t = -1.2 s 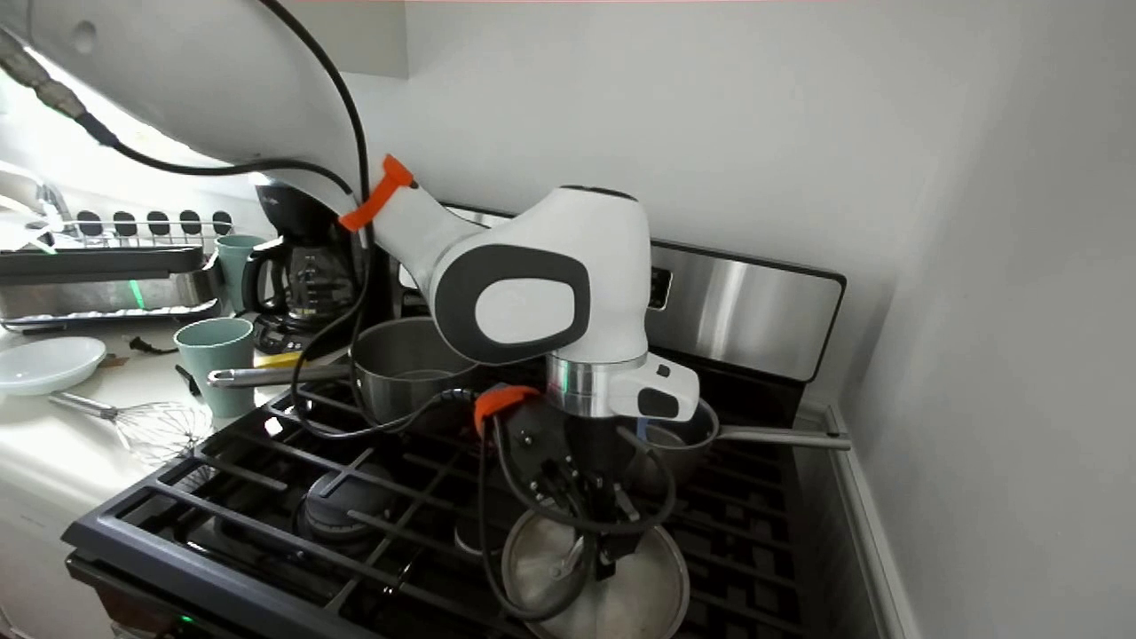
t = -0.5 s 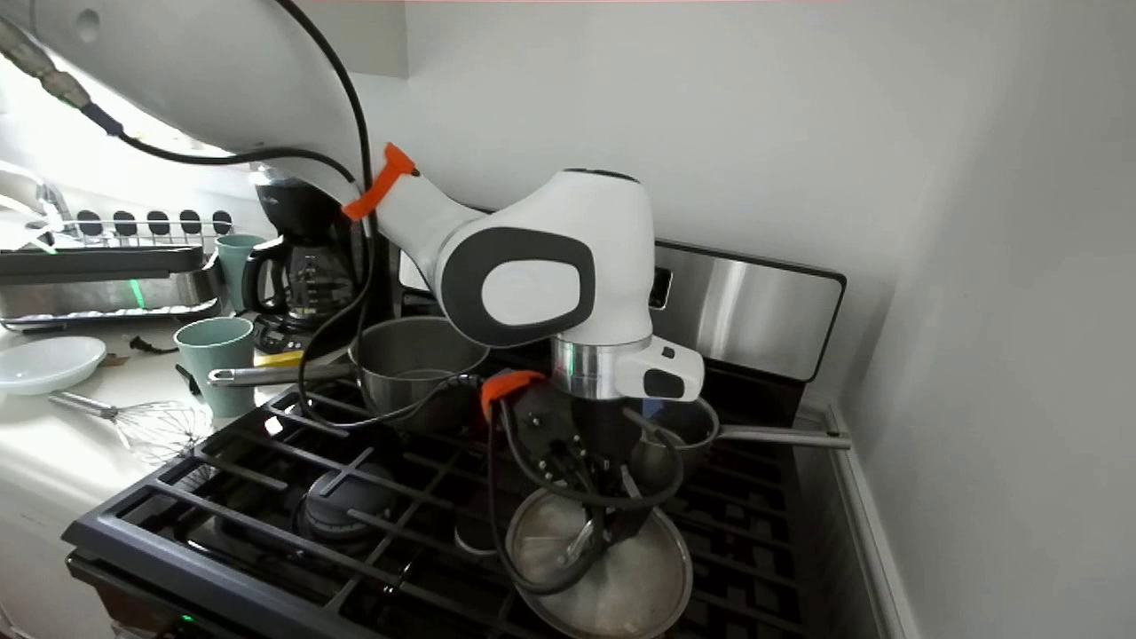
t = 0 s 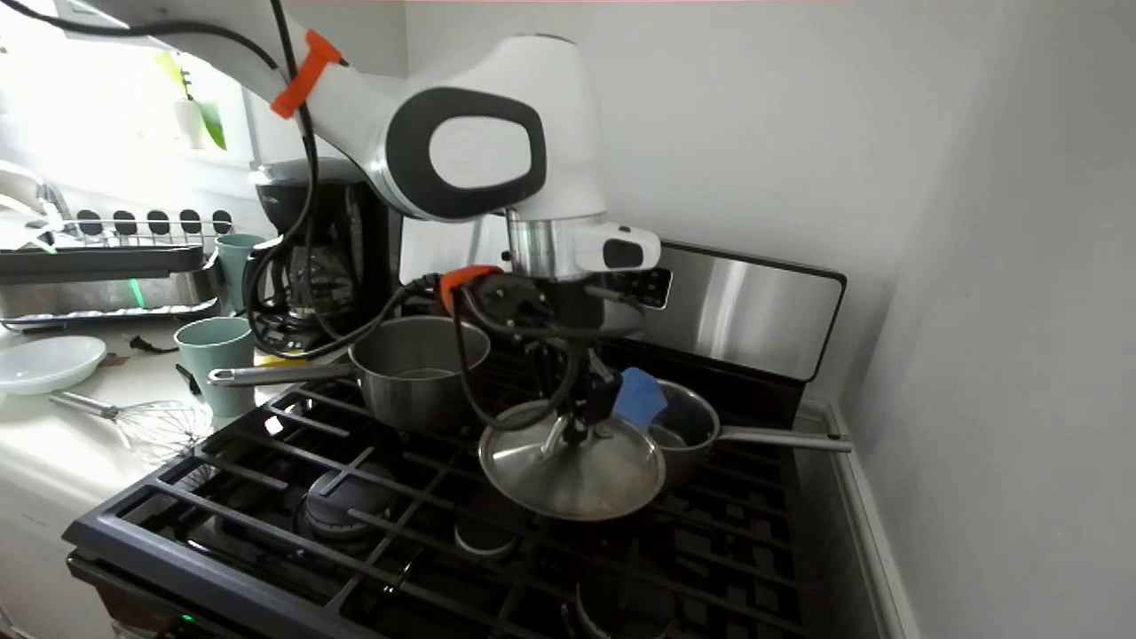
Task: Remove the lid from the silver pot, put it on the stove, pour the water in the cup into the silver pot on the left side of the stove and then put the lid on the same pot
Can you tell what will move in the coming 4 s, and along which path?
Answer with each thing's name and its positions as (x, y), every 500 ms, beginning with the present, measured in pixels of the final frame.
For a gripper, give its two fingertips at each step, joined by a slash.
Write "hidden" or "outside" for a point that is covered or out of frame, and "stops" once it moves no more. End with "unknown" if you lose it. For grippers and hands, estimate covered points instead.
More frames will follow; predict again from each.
silver pot lid: (572, 458) (503, 403) (434, 348) (408, 331) (412, 337) (419, 341) stops
gripper: (581, 449)/(576, 446) (493, 361)/(487, 359) (417, 324)/(411, 324) (421, 318)/(415, 317) (421, 330)/(416, 330) (430, 335)/(424, 335) (444, 332)/(422, 332) (451, 301)/(401, 295) (401, 252)/(342, 232)

